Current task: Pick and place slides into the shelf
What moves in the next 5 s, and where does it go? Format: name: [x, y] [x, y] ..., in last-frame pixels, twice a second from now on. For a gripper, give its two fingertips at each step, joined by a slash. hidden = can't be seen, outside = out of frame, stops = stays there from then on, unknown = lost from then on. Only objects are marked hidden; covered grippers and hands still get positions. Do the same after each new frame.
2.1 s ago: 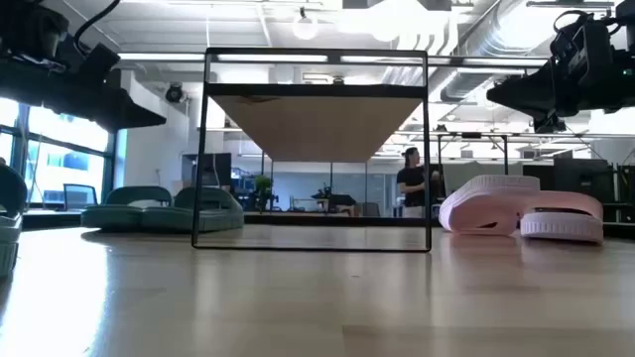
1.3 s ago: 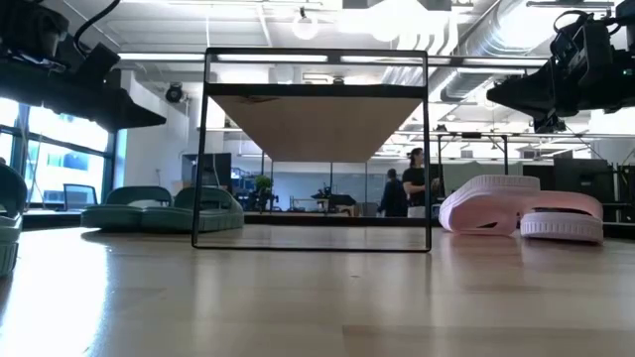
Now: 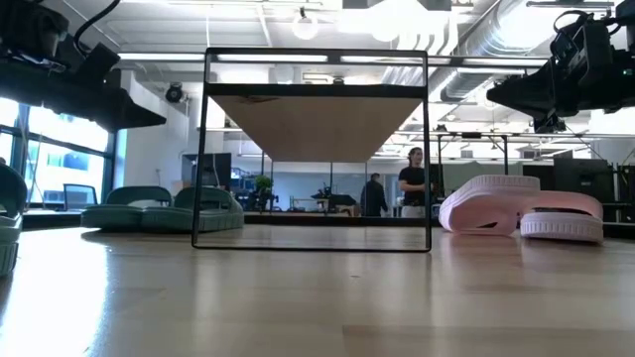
robot's left gripper: [164, 120]/[164, 120] [164, 120]/[164, 120] [167, 117]/[167, 117] [171, 91]/[171, 91] outside outside outside outside [216, 13]/[216, 13] [206, 27]/[206, 27] [202, 33]/[202, 33]
robot's right gripper: [487, 96]/[487, 96] [487, 96]/[487, 96] [487, 95]/[487, 95] [487, 69]/[487, 69] outside/[512, 1] outside outside/[489, 11] [524, 53]/[520, 63] [530, 70]/[524, 72] [524, 114]/[515, 117] [531, 156]/[517, 148]

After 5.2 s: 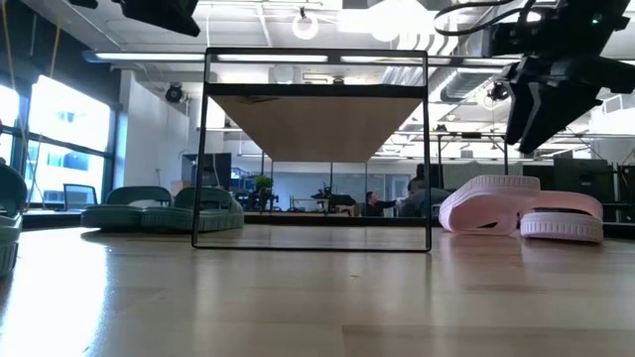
pink slide sandal: [490, 204] [490, 204] [490, 204] [485, 209] [478, 186] [470, 163] [470, 110] [471, 73] hidden hidden [282, 24]
robot's left gripper: [199, 38]/[198, 38] [198, 40]/[198, 40] [194, 44]/[194, 44] [196, 46]/[196, 46] [197, 47]/[197, 47] [197, 47]/[197, 47] [196, 47]/[196, 47] [196, 47]/[196, 47] [197, 48]/[197, 48] [197, 48]/[197, 48] [192, 50]/[191, 50]
robot's right gripper: [523, 153]/[510, 145] [512, 157]/[501, 148] [514, 199]/[502, 178] [513, 213]/[507, 188] [507, 186]/[509, 180] [496, 123]/[498, 121] [505, 66]/[508, 66] outside outside outside [360, 27]/[361, 31]

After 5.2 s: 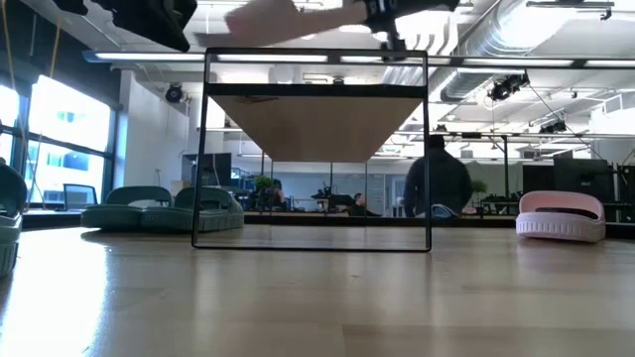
pink slide sandal: [282, 24] [274, 30] [303, 34] [325, 42] [324, 70] [320, 93] [319, 96] [319, 95] [332, 97] [341, 98] [341, 98]
black-framed wooden shelf: [315, 147] [315, 147] [315, 147] [315, 147] [315, 147] [315, 147] [315, 147] [316, 145] [328, 148] stops
robot's right gripper: [337, 11]/[338, 14] [323, 34]/[323, 37] [352, 48]/[353, 51] [380, 66]/[381, 69] [381, 79]/[382, 82] [369, 108]/[371, 112] [375, 111]/[382, 128] [378, 111]/[387, 132] [395, 110]/[404, 130] [434, 110]/[446, 129] [509, 118]/[520, 130]

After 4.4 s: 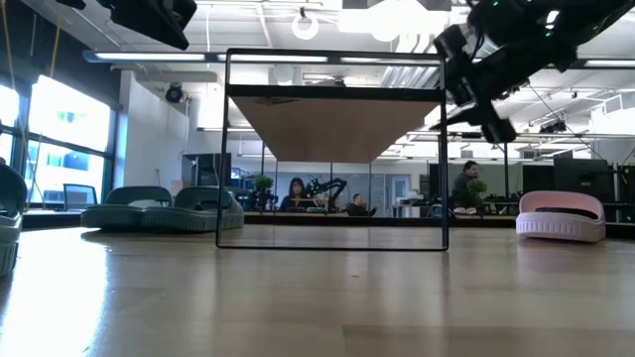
pink slide sandal: [561, 216] [561, 216] [561, 216] [561, 216] [561, 216] [561, 216] [561, 216] [563, 208] [566, 199] hidden hidden
robot's right gripper: [420, 108]/[432, 127] [486, 112]/[497, 127] [550, 125]/[559, 125] [558, 158]/[566, 151] [548, 180]/[553, 168] [574, 200]/[577, 184] [583, 212]/[589, 196] [573, 209]/[575, 205] [572, 169]/[572, 168] [507, 72]/[507, 72] outside

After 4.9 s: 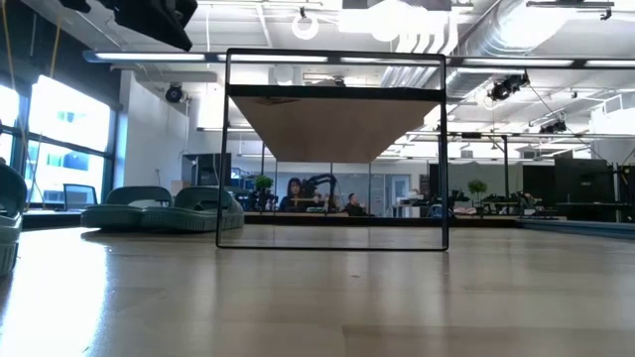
pink slide sandal: hidden hidden [351, 51] [342, 94] [340, 101] hidden hidden hidden hidden hidden hidden
robot's left gripper: [191, 51]/[191, 51] [197, 45]/[197, 45] [197, 45]/[197, 45] [202, 52]/[202, 52] [202, 53]/[202, 53] [201, 53]/[201, 53] [201, 53]/[201, 53] [202, 53]/[201, 53] [201, 53]/[201, 53] [204, 56]/[203, 56] [229, 96]/[229, 96]
robot's right gripper: outside outside [325, 46]/[325, 46] [312, 90]/[312, 90] [308, 99]/[308, 99] [308, 110]/[308, 110] [311, 112]/[311, 112] [310, 111]/[304, 105] [317, 116]/[309, 109] [324, 109]/[316, 103] [349, 77]/[346, 76]

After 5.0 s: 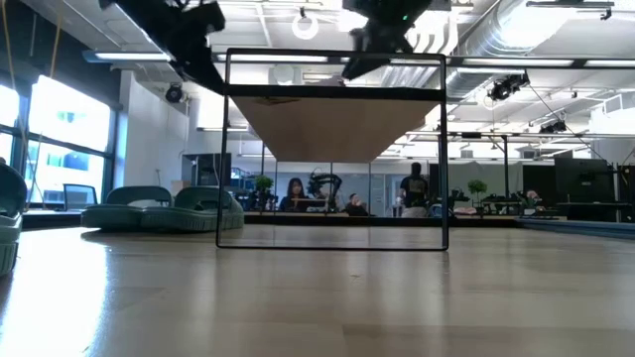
robot's left gripper: [229, 96]/[229, 96] [238, 128]/[238, 128] [244, 135]/[244, 135] [245, 133]/[245, 133] [247, 131]/[247, 131] [235, 139]/[235, 139] [216, 133]/[216, 133] [182, 149]/[182, 149] [191, 150]/[184, 154] [187, 172]/[180, 178] [188, 185]/[183, 192]
robot's right gripper: [349, 77]/[346, 76] [412, 65]/[412, 66] [434, 111]/[434, 111] [421, 118]/[421, 118] [418, 119]/[418, 119] [427, 119]/[427, 119] [418, 95]/[418, 95] [419, 99]/[419, 99] stops

